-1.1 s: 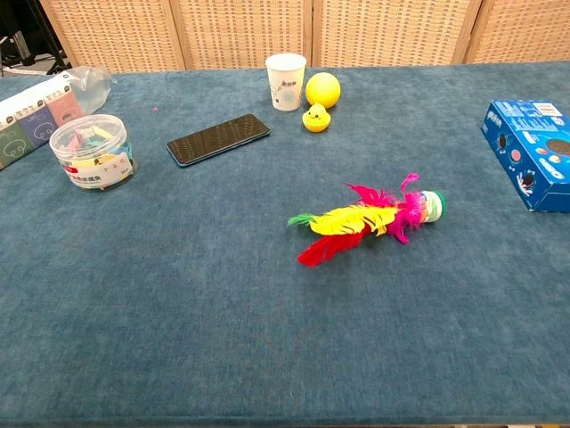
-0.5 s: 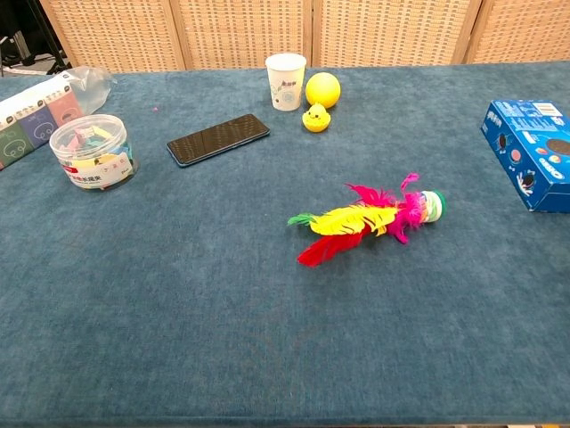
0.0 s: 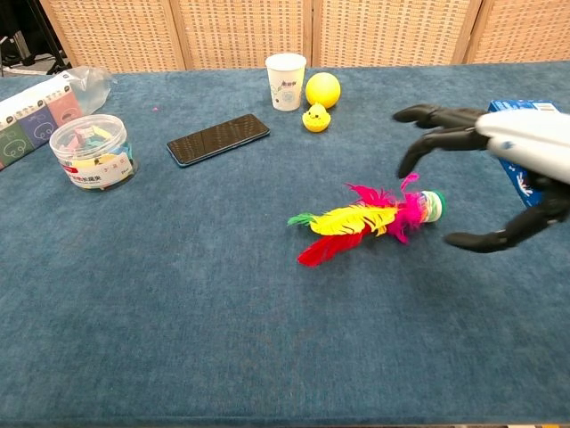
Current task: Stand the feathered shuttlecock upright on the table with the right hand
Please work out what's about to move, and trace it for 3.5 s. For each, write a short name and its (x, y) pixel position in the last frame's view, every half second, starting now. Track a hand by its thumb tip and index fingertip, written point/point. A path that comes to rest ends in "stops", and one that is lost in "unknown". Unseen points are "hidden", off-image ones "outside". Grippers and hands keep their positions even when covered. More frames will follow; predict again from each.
colorful feathered shuttlecock: (368, 219) (368, 219) (368, 219) (368, 220) (363, 219) (343, 207) (316, 183) (313, 181)
right robot hand: (446, 238)/(401, 176) (372, 251)/(338, 200) (358, 237)/(330, 188) (360, 224)/(346, 212) (346, 211)/(342, 209) (334, 179)/(330, 177) (342, 157)/(337, 147) (354, 172)/(349, 147)

